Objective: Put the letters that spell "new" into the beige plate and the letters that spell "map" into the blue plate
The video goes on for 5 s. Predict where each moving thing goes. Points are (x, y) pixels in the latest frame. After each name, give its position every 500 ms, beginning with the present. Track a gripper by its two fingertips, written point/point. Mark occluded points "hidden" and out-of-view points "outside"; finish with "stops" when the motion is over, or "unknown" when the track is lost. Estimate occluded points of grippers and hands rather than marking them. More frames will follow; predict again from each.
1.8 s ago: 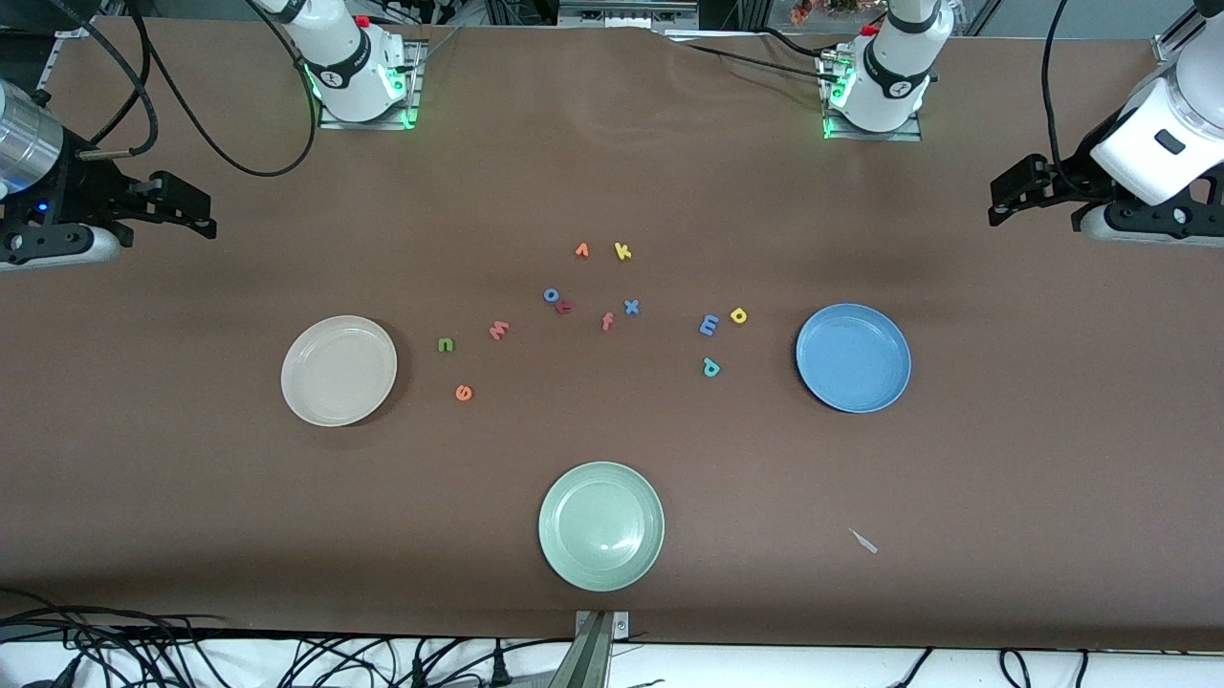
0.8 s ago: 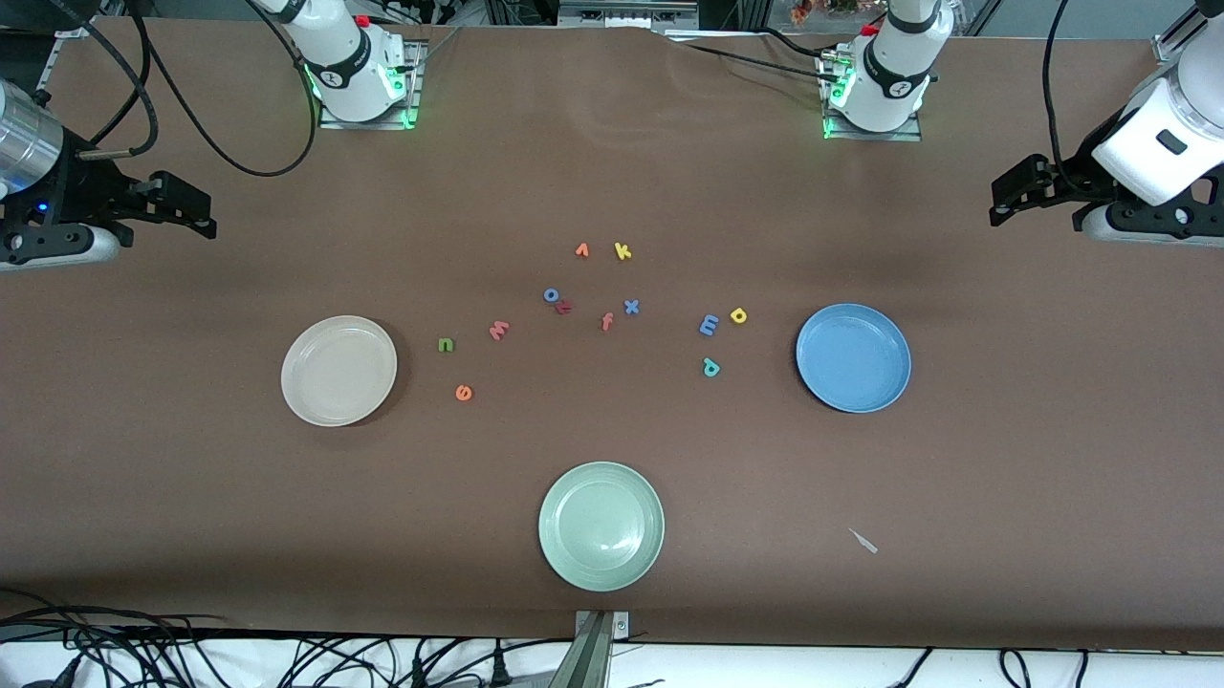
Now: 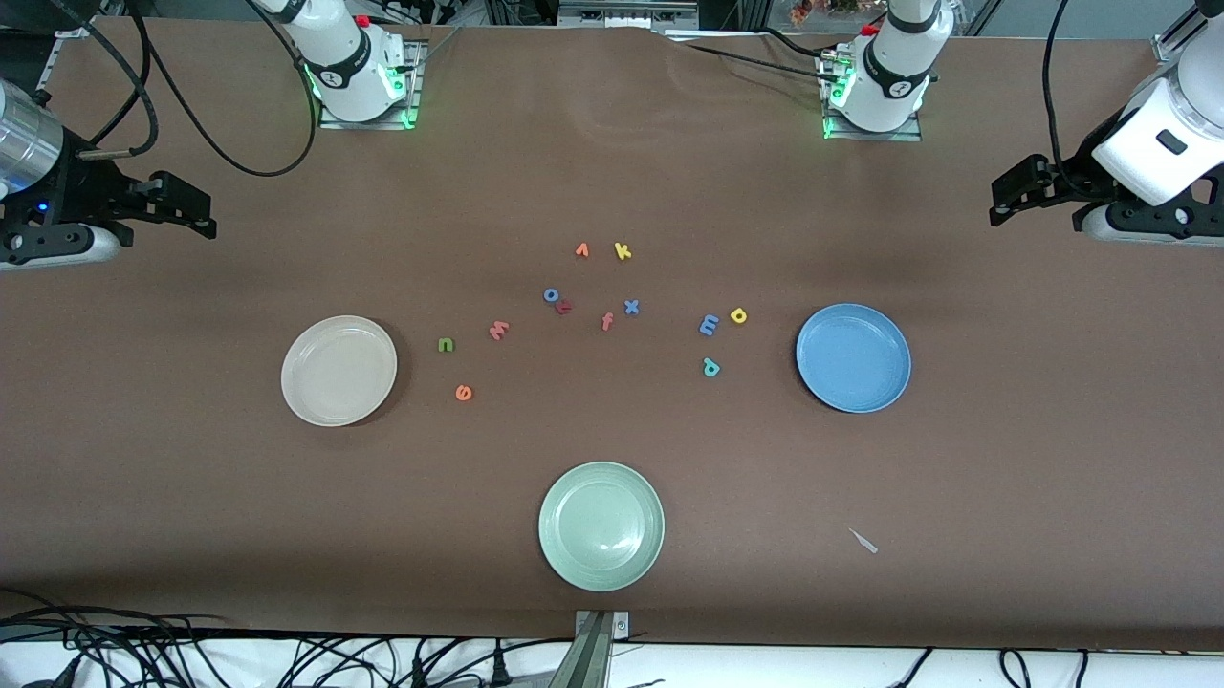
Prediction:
robot's left gripper: (994, 218)/(1070, 223) (994, 218)/(1070, 223) (994, 218)/(1070, 223) (993, 218)/(1069, 223) (989, 217)/(1066, 223) (989, 217)/(1066, 223) (989, 217)/(1066, 223) (989, 217)/(1066, 223) (989, 217)/(1066, 223) (989, 217)/(1066, 223) (924, 202)/(996, 214)

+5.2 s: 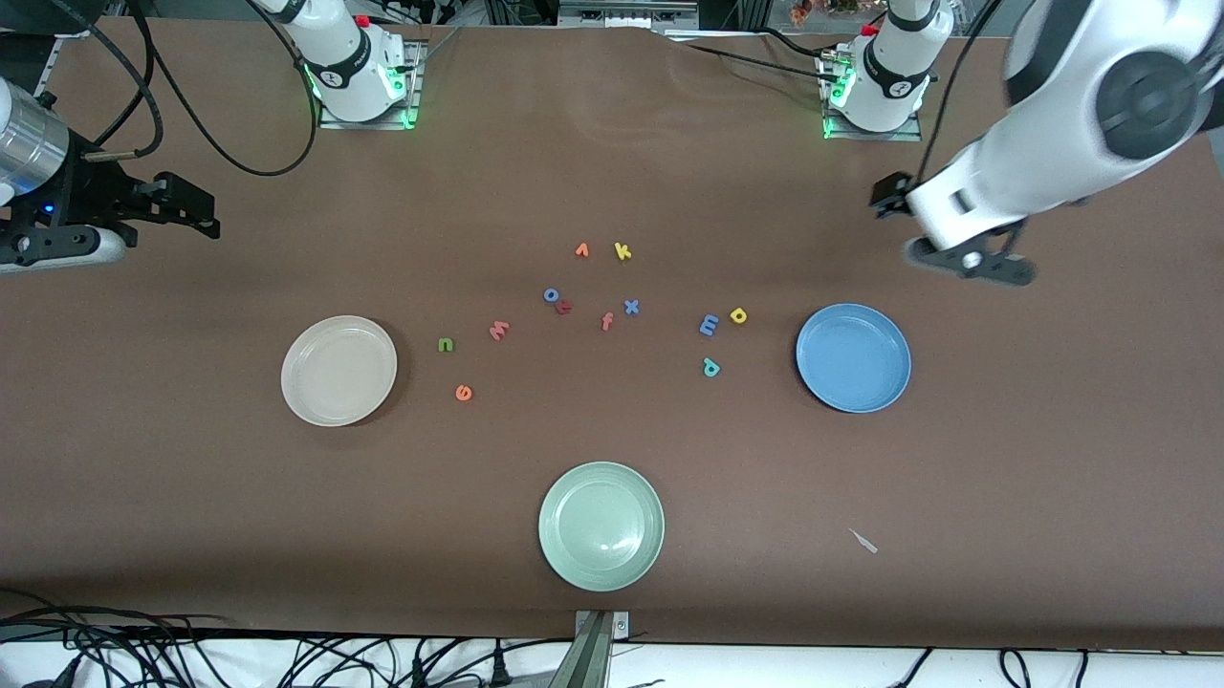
blue letter m: (710, 325) (710, 325) hidden hidden hidden hidden hidden hidden hidden hidden (843, 331)
robot's left gripper: (882, 212)/(949, 228) (786, 263)/(844, 284) (695, 289)/(747, 302) (682, 303)/(726, 315) (684, 313)/(721, 326) (698, 322)/(711, 327) (746, 318)/(760, 322) (822, 329)/(836, 333) (842, 327)/(858, 331) (803, 318)/(851, 331) (740, 307)/(791, 304)
robot's right gripper: (140, 239)/(215, 231) (165, 251)/(236, 242) (278, 274)/(343, 270) (364, 298)/(422, 293) (405, 314)/(456, 307) (423, 325)/(471, 316) (410, 340)/(456, 329) (423, 339)/(467, 329) (431, 346)/(462, 339) (438, 350)/(461, 345) (442, 351)/(455, 348)

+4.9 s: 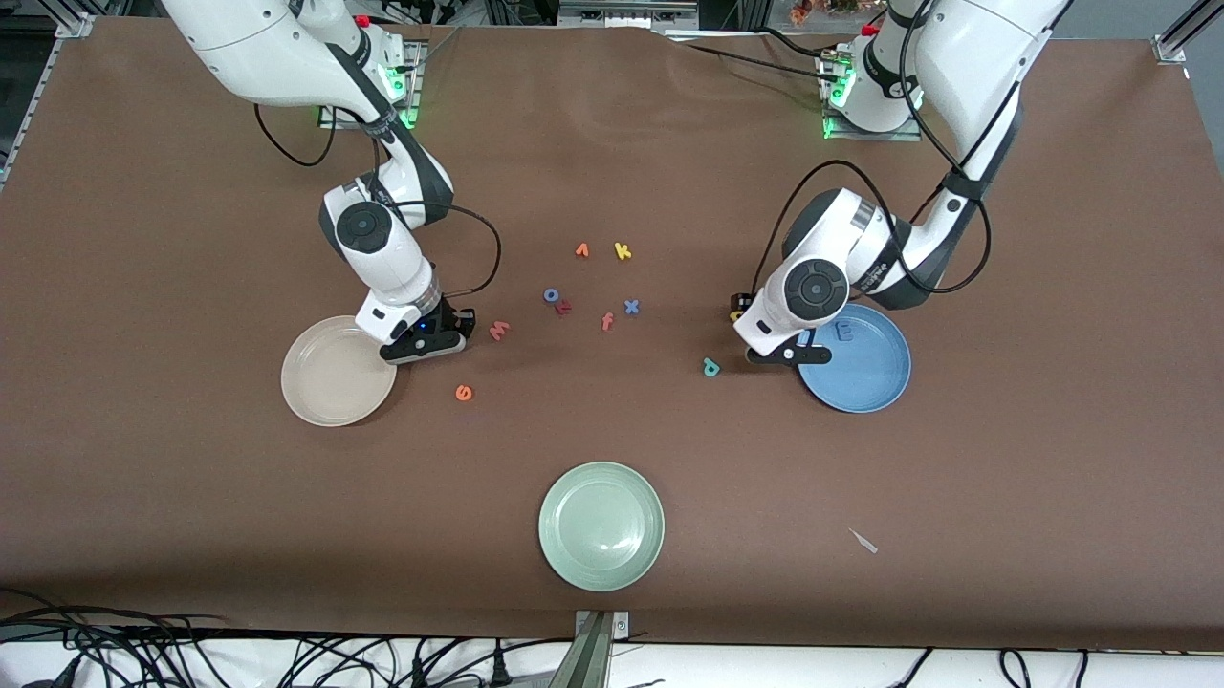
yellow letter a: (738, 315) hidden hidden hidden hidden hidden hidden hidden (822, 373) stops
robot's left gripper: (746, 305)/(797, 305) (725, 316)/(769, 302) (720, 314)/(753, 301) (722, 316)/(748, 305) (730, 315)/(743, 310) (766, 322)/(781, 318) (827, 360)/(843, 359) (786, 360)/(834, 360) (702, 345)/(753, 354) (688, 364)/(730, 373) (688, 360)/(726, 370)
robot's right gripper: (444, 350)/(457, 348) (383, 362)/(398, 359) (332, 369)/(358, 361) (358, 370)/(404, 360) (415, 375)/(459, 371) (436, 397)/(477, 395) (453, 397)/(489, 395) (450, 394)/(484, 393) (454, 393)/(476, 393) (446, 398)/(462, 397) (362, 384)/(378, 381)

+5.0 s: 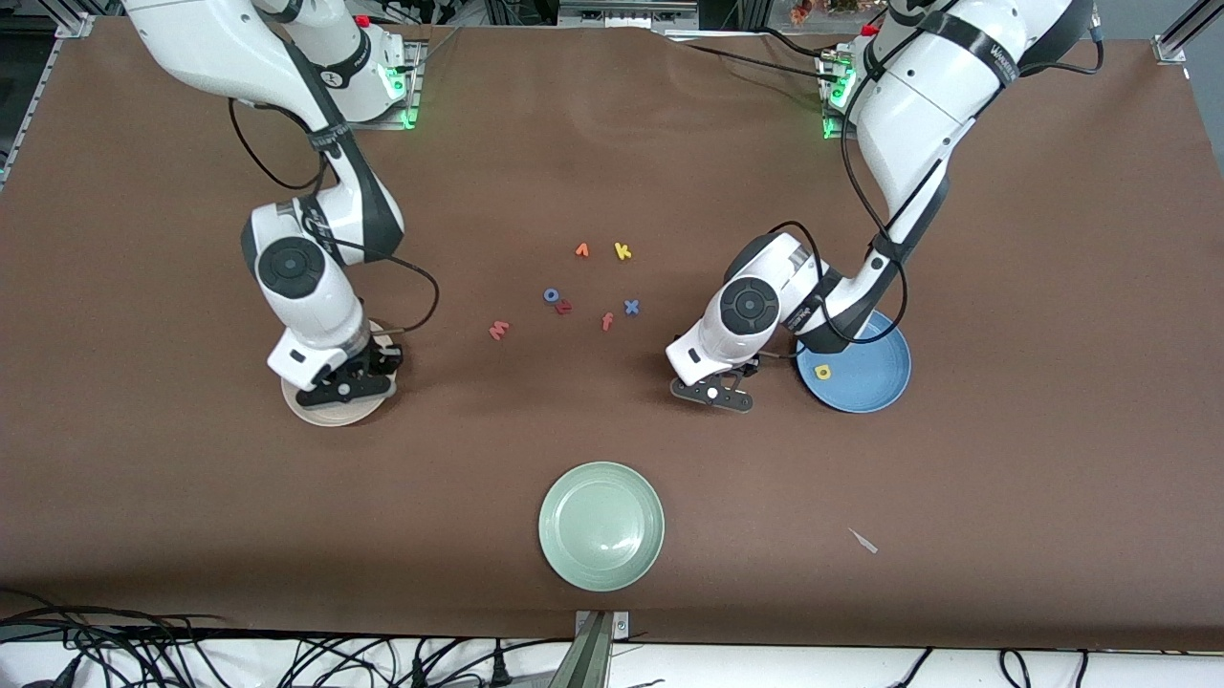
pink letter w: (499, 329) (499, 329) (499, 329) (499, 329) (499, 329) (499, 329) (499, 331) (499, 334) (419, 341) (337, 348) (343, 345)
robot's left gripper: (688, 360)/(725, 370) (701, 363)/(716, 367) (743, 374)/(759, 379) (842, 373)/(858, 380) (857, 362)/(881, 373) (862, 357)/(918, 381) (897, 315)/(966, 336) (1002, 302)/(1081, 310) (987, 262)/(1067, 271) (991, 249)/(1066, 258) (992, 247)/(1067, 256)
robot's right gripper: (360, 382)/(377, 379) (334, 341)/(359, 337) (382, 328)/(422, 325) (455, 305)/(493, 306) (480, 314)/(516, 315) (483, 320)/(518, 321) (488, 327)/(513, 327) (493, 330)/(506, 330) (439, 345)/(454, 344) (324, 345)/(341, 342) (328, 335)/(353, 331)

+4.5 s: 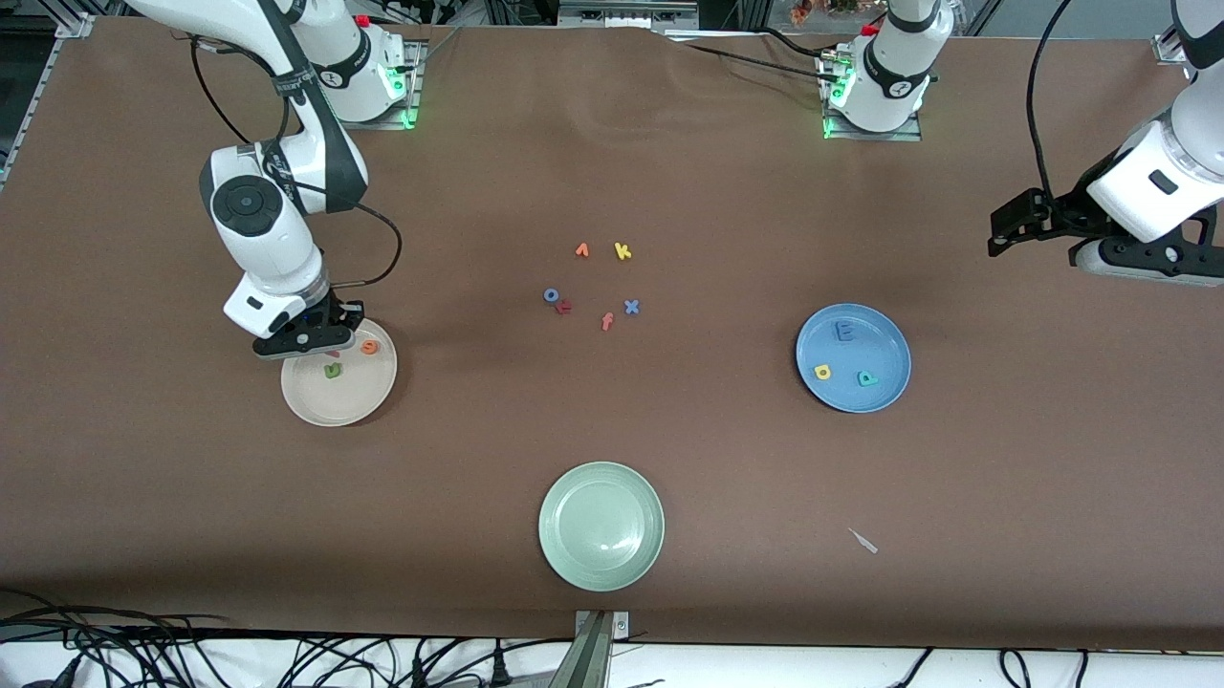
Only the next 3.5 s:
robot's right gripper: (324, 344)/(340, 342) (327, 335)/(354, 331) (314, 338)/(351, 332) (305, 325)/(347, 319) (253, 276)/(304, 268) (186, 264)/(260, 252) (160, 261)/(235, 248) (154, 259)/(230, 245)

